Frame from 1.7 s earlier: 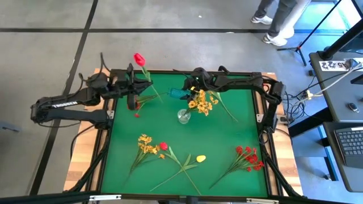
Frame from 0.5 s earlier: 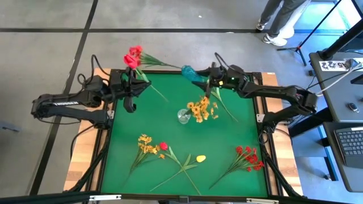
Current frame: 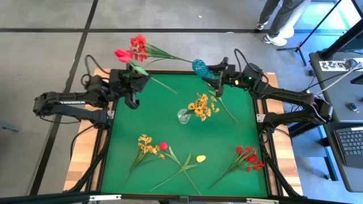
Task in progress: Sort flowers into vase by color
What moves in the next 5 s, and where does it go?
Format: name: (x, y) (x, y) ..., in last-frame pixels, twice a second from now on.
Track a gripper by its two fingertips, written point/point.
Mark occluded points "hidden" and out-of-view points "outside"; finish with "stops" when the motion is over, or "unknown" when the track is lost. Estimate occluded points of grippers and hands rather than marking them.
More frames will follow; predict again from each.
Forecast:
blue glass vase: (203, 70) (202, 77) (201, 86) stops
red flower bunch: (151, 51) (146, 60) (146, 65) (145, 75) (143, 80) stops
red tulip: (138, 67) (129, 61) (125, 58) (131, 62) (144, 67) (158, 72) (161, 83) (152, 82) (151, 81) (155, 80) (158, 80)
robot's left gripper: (150, 75)/(150, 75) (140, 63)/(141, 63) (137, 62)/(137, 62) (145, 68)/(145, 68) (153, 71)/(153, 71) (170, 76)/(171, 76) (176, 83)/(176, 88) (168, 78)/(171, 87) (167, 80)/(171, 90) (167, 77)/(172, 87) (158, 79)/(163, 89)
robot's right gripper: (203, 76)/(205, 67) (204, 82)/(204, 72) (201, 94)/(201, 84) stops

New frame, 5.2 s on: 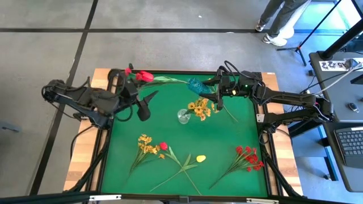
red flower bunch: (142, 81) (143, 81) (142, 73) (141, 72) (141, 72) (142, 70) (144, 67) (145, 66) (145, 65) (155, 66) (163, 65)
red tulip: (160, 79) (161, 77) (164, 71) (163, 70) (163, 70) (164, 69) (163, 69) (163, 70) (162, 73) (167, 76) (170, 76)
robot's left gripper: (151, 81)/(157, 91) (141, 97)/(146, 106) (139, 105)/(145, 112) (150, 120)/(154, 127) (151, 100)/(150, 109) (160, 79)/(161, 87) (163, 75)/(165, 83) (162, 72)/(165, 78) (160, 66)/(162, 72) (176, 76)/(176, 76) (182, 76)/(182, 76)

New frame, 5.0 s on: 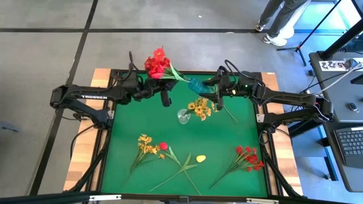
blue glass vase: (200, 87) (197, 82) (192, 79) (192, 76) (192, 75) (192, 75) (192, 75) (190, 76) (189, 78) (185, 78) (180, 78)
red flower bunch: (163, 65) (161, 63) (162, 67) (161, 58) (159, 55) (161, 55) (165, 55) (169, 54) (174, 53) (174, 53) (169, 53)
red tulip: (170, 76) (167, 73) (165, 61) (164, 59) (163, 59) (165, 58) (173, 57) (181, 55) (189, 54) (189, 54) (183, 54)
robot's left gripper: (182, 76)/(182, 76) (182, 74)/(183, 76) (181, 72)/(183, 78) (177, 73)/(181, 81) (178, 79)/(181, 86) (181, 79)/(181, 88) (189, 70)/(191, 80) (189, 70)/(191, 79) (189, 70)/(191, 79) (189, 72)/(192, 80) (184, 69)/(188, 77)
robot's right gripper: (200, 92)/(200, 83) (198, 87)/(198, 77) (191, 84)/(193, 74) (192, 80)/(194, 71) (192, 82)/(193, 73) (193, 83)/(193, 74) (193, 85)/(193, 76) (191, 85)/(191, 76) (189, 86)/(189, 77) (189, 87)/(190, 77) (199, 84)/(202, 71)

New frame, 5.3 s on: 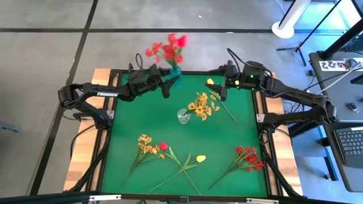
blue glass vase: (176, 78) (168, 84) (170, 87) (175, 90) stops
red flower bunch: (166, 54) (161, 62) (165, 65) (173, 71) (172, 75) stops
red tulip: (179, 53) (174, 60) (178, 63) (184, 71) (183, 74) stops
robot's left gripper: (175, 70)/(178, 77) (165, 77)/(169, 84) (168, 80)/(172, 86) (175, 85)/(178, 91) (174, 86)/(178, 92) (172, 90)/(178, 97) (163, 94)/(169, 101) (161, 102)/(164, 109) (167, 104)/(170, 111) (168, 106)/(171, 114) (168, 106)/(171, 114)
robot's right gripper: (206, 85)/(209, 73) (206, 85)/(210, 74) (212, 93)/(215, 82) (214, 96)/(216, 85) (214, 96)/(216, 85) (214, 96)/(216, 85) (214, 96)/(216, 85) (220, 98)/(226, 89) (223, 103)/(231, 95) (216, 100)/(223, 94) (219, 98)/(220, 97)

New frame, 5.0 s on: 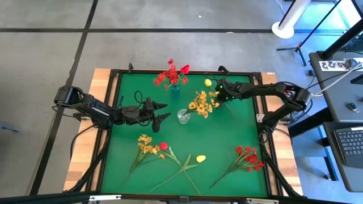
yellow tulip: (218, 96) (225, 80) (226, 80) (215, 86) (208, 89) (202, 91) (199, 94) (195, 98) (180, 97) (185, 96) (189, 95)
robot's left gripper: (168, 106)/(171, 114) (167, 106)/(169, 114) (176, 106)/(177, 117) (195, 101)/(195, 112) (202, 88)/(203, 99) (203, 89)/(205, 99) (204, 94)/(204, 95) (198, 101)/(198, 101) (184, 104)/(184, 104) (187, 95)/(187, 95) (190, 98)/(191, 98)
robot's right gripper: (219, 98)/(220, 97) (223, 84)/(224, 84) (227, 86)/(227, 86) (210, 95)/(210, 95) (206, 97)/(206, 97) (200, 100)/(200, 99) (197, 100)/(197, 99) (203, 109)/(202, 106) (224, 110)/(219, 96) (226, 100)/(228, 87) (223, 101)/(225, 89)

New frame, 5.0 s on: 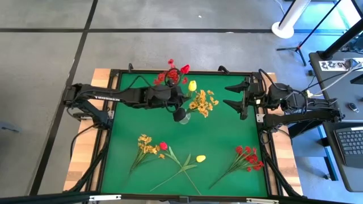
yellow tulip: (189, 95) (186, 95) (187, 98) (189, 102) (185, 105) (177, 108) (165, 110) (163, 110) stops
robot's left gripper: (190, 98)/(191, 98) (187, 98)/(188, 98) (190, 101)/(190, 101) (190, 101)/(191, 104) (188, 101)/(191, 110) (173, 102)/(176, 112) (161, 112)/(163, 123) (153, 127)/(154, 138) (136, 144)/(140, 153) (133, 158)/(138, 166) (132, 163)/(138, 170)

